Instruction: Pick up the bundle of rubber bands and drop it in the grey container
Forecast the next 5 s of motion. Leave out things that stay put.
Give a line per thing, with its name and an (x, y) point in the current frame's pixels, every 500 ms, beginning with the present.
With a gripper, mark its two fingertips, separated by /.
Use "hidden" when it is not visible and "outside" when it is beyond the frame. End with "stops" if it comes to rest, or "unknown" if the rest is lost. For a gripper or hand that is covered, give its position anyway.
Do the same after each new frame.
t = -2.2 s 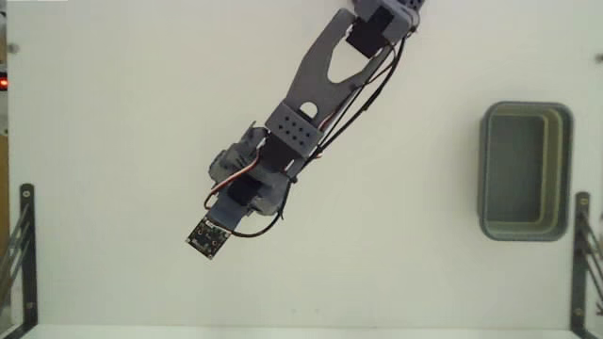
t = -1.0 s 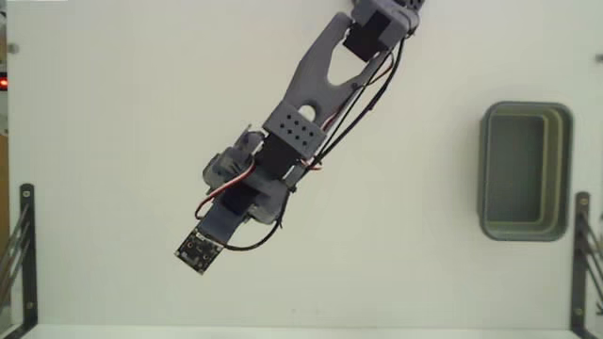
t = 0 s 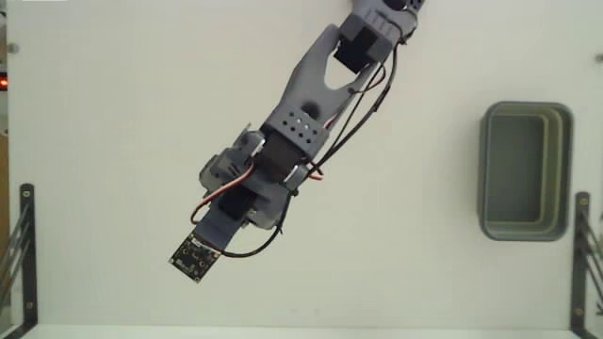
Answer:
bundle of colorful rubber bands: hidden hidden (343, 239) (403, 238) (472, 219) (524, 198) (542, 187) (543, 187) (544, 187) (544, 187) (532, 149)
gripper: (223, 224)/(229, 216) (251, 239)/(256, 231) (324, 260)/(327, 251) (413, 263)/(413, 253) (495, 237)/(491, 228) (547, 206)/(541, 198) (564, 197)/(557, 189) (564, 197)/(557, 189) (564, 197)/(557, 189) (564, 197)/(557, 189) (567, 194)/(507, 122)

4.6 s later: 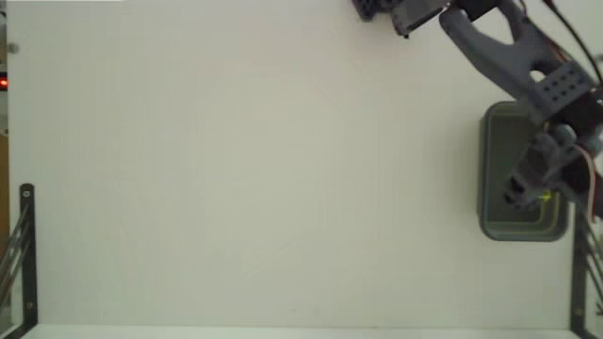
bundle of colorful rubber bands: (544, 187) (529, 139) (527, 139) (525, 143) (526, 145) hidden hidden (526, 145) stops
gripper: (564, 197)/(557, 189) (567, 194)/(507, 122) (567, 194)/(507, 122) (567, 194)/(507, 122) (565, 193)/(505, 120) (544, 191)/(490, 116) (504, 187)/(463, 107) (462, 175)/(436, 93) (429, 158)/(417, 77) (411, 147)/(407, 68) (409, 145)/(406, 67)

